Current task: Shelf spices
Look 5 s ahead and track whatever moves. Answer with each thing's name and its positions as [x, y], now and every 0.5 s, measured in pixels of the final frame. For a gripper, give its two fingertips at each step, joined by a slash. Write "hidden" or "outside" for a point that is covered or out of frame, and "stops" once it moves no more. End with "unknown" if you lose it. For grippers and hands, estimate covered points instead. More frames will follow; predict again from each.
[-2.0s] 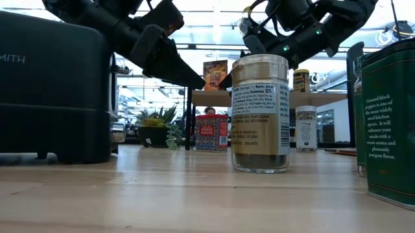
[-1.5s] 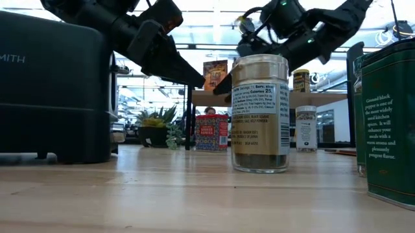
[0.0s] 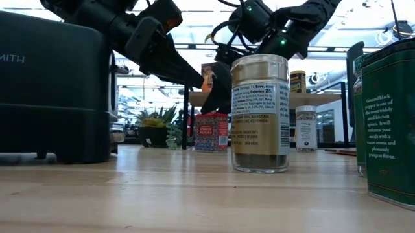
red smoked paprika tin: [211, 133] [214, 133] [217, 133] [219, 133] [219, 132] [219, 131] [219, 123] [224, 82] [231, 58] [235, 54] [238, 45]
robot's left gripper: [202, 87]/[202, 84] [201, 88]/[201, 85] [200, 90]/[200, 88] [200, 90]/[200, 88] [200, 94]/[201, 92] [201, 107]/[203, 105] [203, 106]/[205, 105] [209, 87]/[211, 82] [224, 59]/[221, 43] [231, 49]/[227, 33] [232, 44]/[230, 34]
robot's right gripper: [206, 115]/[218, 117] [208, 115]/[220, 119] [222, 99]/[230, 105] [222, 113]/[231, 119] [225, 122]/[234, 125] [223, 120]/[228, 122] [220, 112]/[225, 115] [230, 67]/[233, 75] [237, 45]/[238, 55] stops

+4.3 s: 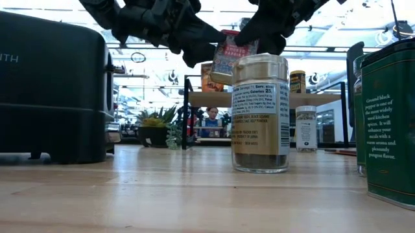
red smoked paprika tin: [233, 58] [236, 48] [239, 39] [243, 27] [247, 7] stops
robot's left gripper: [228, 54]/[224, 39] [232, 45]/[229, 33] [233, 42]/[231, 32] [240, 14]/[240, 3] outside outside outside stops
robot's right gripper: [238, 44]/[238, 55] [237, 42]/[237, 54] [237, 43]/[237, 55] [248, 22]/[247, 34] [260, 0]/[258, 14] outside outside outside/[250, 3] outside/[251, 6] outside/[251, 7] outside/[250, 2]

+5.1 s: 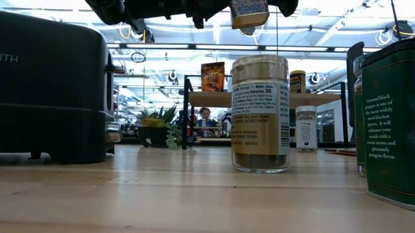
red smoked paprika tin: [248, 5] [248, 5] [264, 6] [281, 8] [281, 27] [278, 44] hidden hidden hidden hidden hidden
yellow and black spice can: [298, 82] [298, 82] [298, 82] [298, 82] [298, 82] [298, 82] [296, 82] [292, 83] stops
robot's right gripper: outside/[250, 3] outside/[249, 3] outside outside/[286, 1] [283, 19]/[285, 23] [276, 47]/[279, 50] [276, 70]/[279, 73] [270, 81]/[273, 84] [271, 80]/[274, 83] [273, 86]/[277, 90] [279, 80]/[284, 84]

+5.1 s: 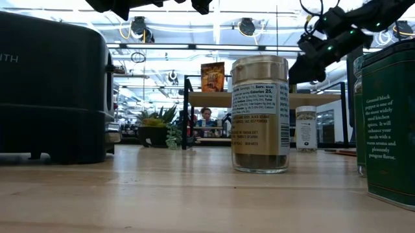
robot's right gripper: [283, 78]/[287, 83] [287, 86]/[290, 88] [282, 84]/[282, 84] [279, 87]/[280, 87] [278, 93]/[281, 93] [273, 88]/[277, 88] [275, 88]/[278, 89] [273, 89]/[276, 90] [268, 95]/[272, 95] [269, 94]/[272, 95] [269, 82]/[272, 83]

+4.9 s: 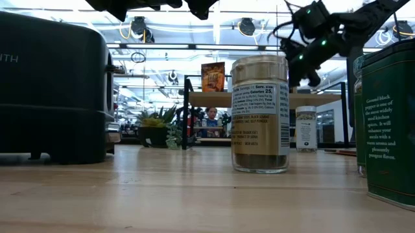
robot's left gripper: outside outside outside outside [220, 20]/outside [209, 47]/[195, 20] [219, 80]/[211, 61] [220, 81]/[212, 62] [220, 81]/[212, 62] [223, 85]/[220, 69] [231, 92]/[231, 77]
robot's right gripper: [268, 87]/[271, 88] [277, 66]/[280, 68] [292, 37]/[290, 42] [330, 5]/[323, 14] outside outside/[291, 7] outside/[280, 20] [281, 36]/[258, 62] [276, 22]/[253, 54] [272, 48]/[254, 69] [279, 54]/[261, 74]

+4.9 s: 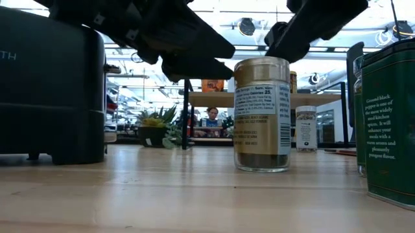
glass jar with tan label: [262, 115] [262, 115] [262, 115] [262, 115] [263, 115] [264, 115] [263, 98] [261, 78] [259, 58] [266, 39] [270, 24]
robot's left gripper: [231, 93]/[231, 78] [231, 94]/[232, 80] [234, 95]/[237, 83] [234, 98]/[238, 88] [233, 98]/[237, 89] [232, 98]/[236, 90] [232, 98]/[237, 89] [235, 95]/[239, 85] [243, 75]/[250, 60] [252, 54]/[261, 33] [257, 45]/[266, 21]
robot's right gripper: [277, 53]/[258, 73] [292, 45]/[277, 64] [290, 62]/[274, 80] [274, 66]/[256, 86] [254, 77]/[240, 94] [253, 76]/[241, 92] [259, 85]/[247, 98] [256, 60]/[244, 78] [257, 28]/[247, 51] outside/[248, 26] outside/[242, 23]

